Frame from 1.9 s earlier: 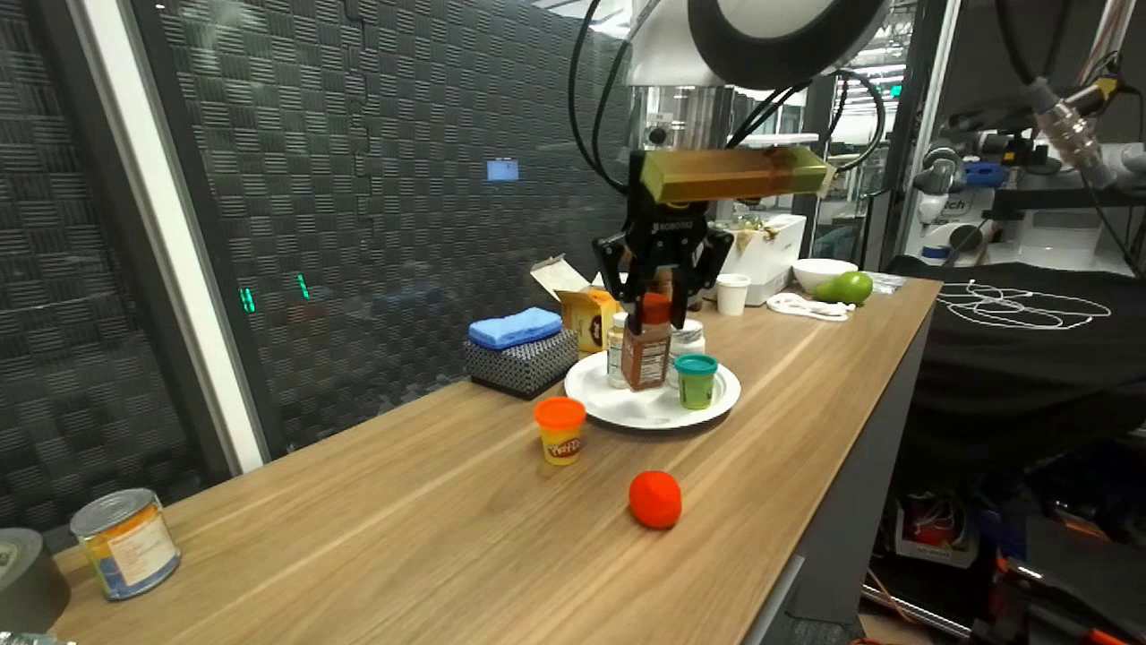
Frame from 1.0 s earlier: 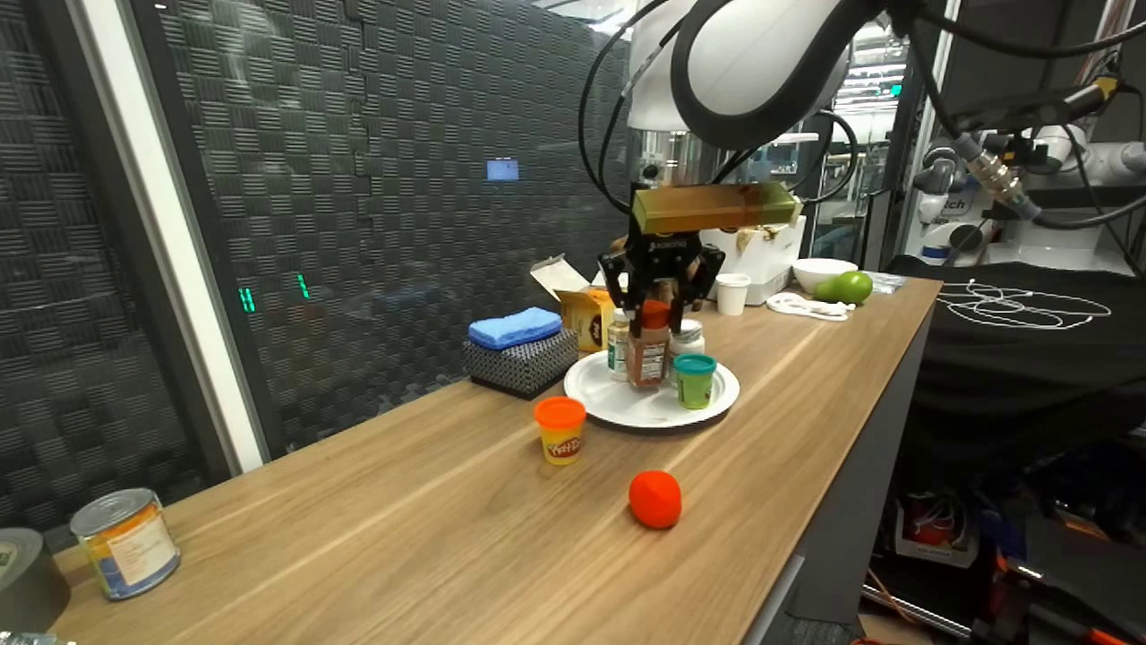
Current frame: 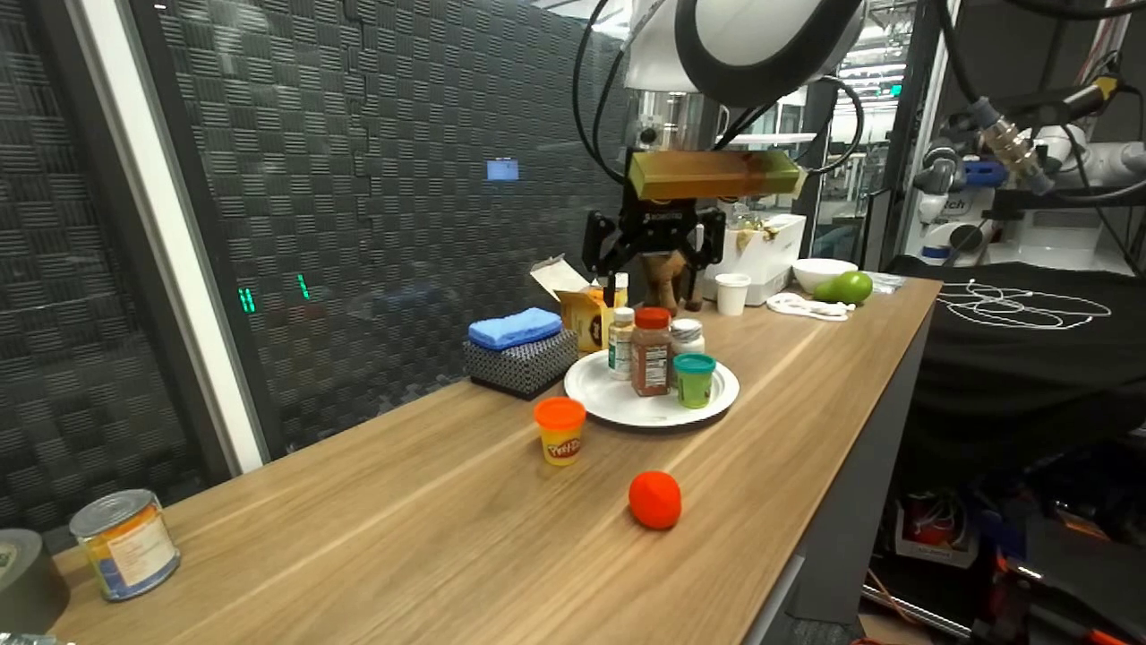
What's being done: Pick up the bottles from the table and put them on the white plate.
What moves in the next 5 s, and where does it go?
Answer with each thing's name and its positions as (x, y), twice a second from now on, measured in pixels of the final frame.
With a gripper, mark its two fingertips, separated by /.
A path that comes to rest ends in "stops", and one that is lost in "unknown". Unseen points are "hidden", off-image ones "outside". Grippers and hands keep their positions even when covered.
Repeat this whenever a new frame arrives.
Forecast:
yellow Play-Doh tub with orange lid: (561, 432) (561, 432) (561, 432) (561, 432) (560, 431) (556, 419) (552, 365) (578, 328) (592, 340) (606, 352) (604, 371)
gripper: (683, 298)/(612, 304) (661, 328)/(585, 344) (629, 377)/(552, 397) (613, 403)/(537, 425) (593, 409)/(519, 427) (570, 409)/(529, 418) (557, 341)/(515, 344) (598, 312)/(561, 316) (619, 332)/(584, 337) (619, 339)/(584, 344) (625, 335)/(573, 341)

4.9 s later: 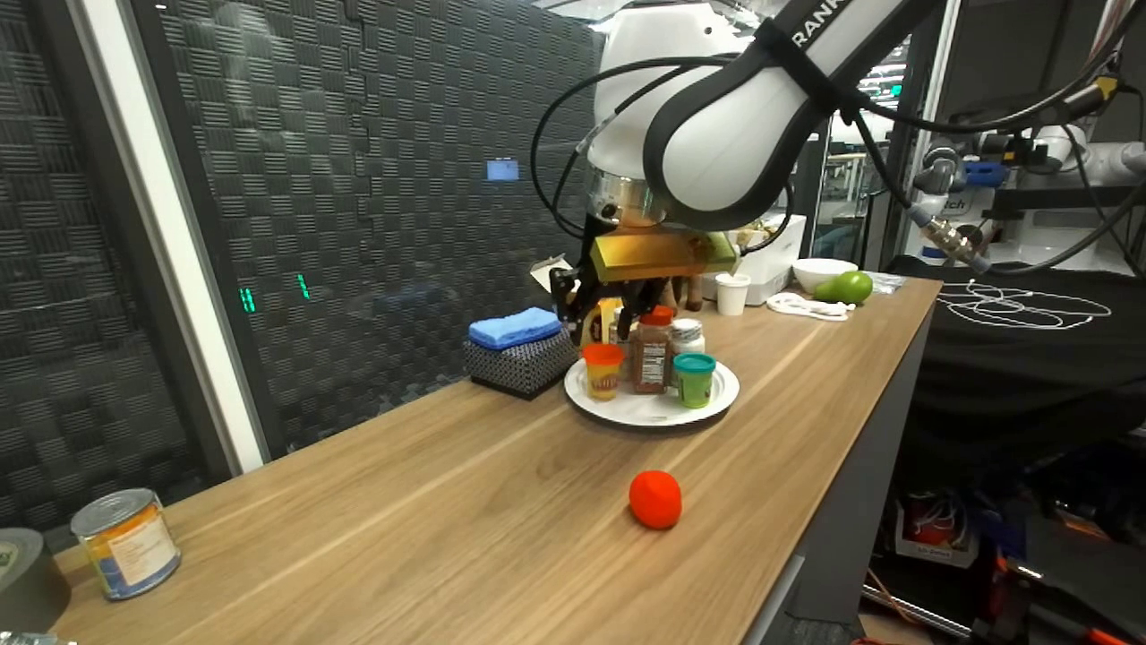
red toy strawberry: (655, 498) (655, 498) (655, 498) (655, 498) (655, 498) (655, 498) (655, 498) (655, 498) (655, 498) (655, 486) (630, 435)
gripper: (620, 336)/(576, 341) (632, 333)/(569, 340) (610, 318)/(542, 321) (649, 320)/(572, 333) (776, 306)/(695, 340) (783, 310)/(703, 344) (764, 377)/(677, 418) (718, 448)/(633, 489) (715, 480)/(638, 520) (688, 496)/(647, 517) (648, 441)/(605, 452)

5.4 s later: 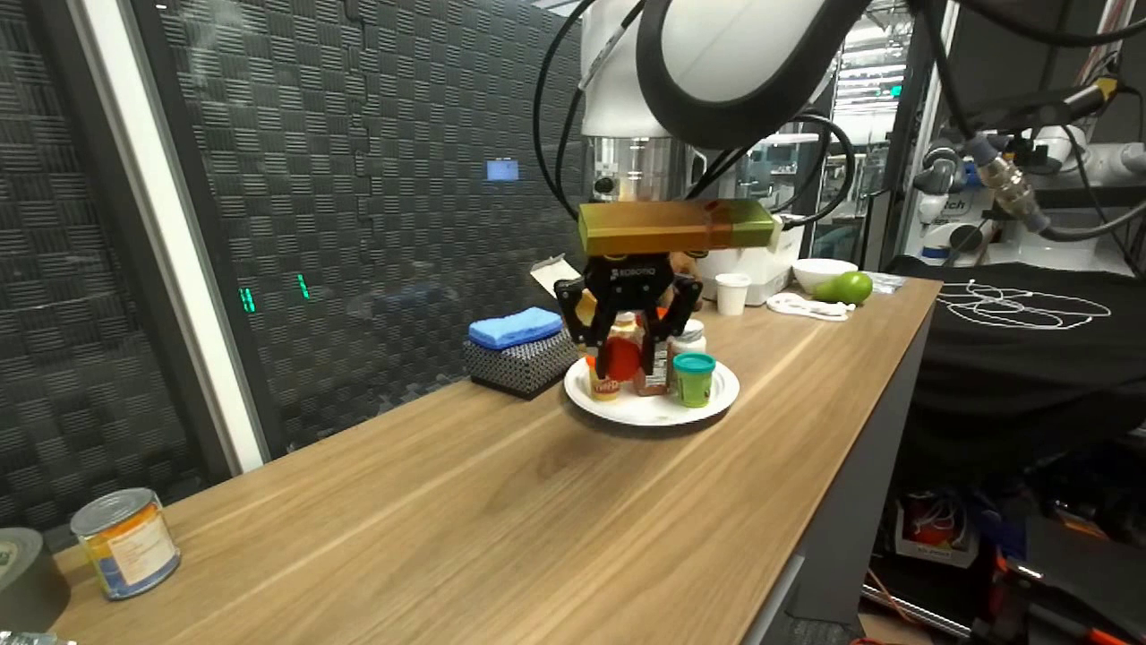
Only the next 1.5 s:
red toy strawberry: (620, 358) (635, 381) (656, 395) (661, 398)
gripper: (643, 372)/(602, 376) (656, 388)/(615, 393) (674, 370)/(594, 379) (759, 330)/(668, 382)

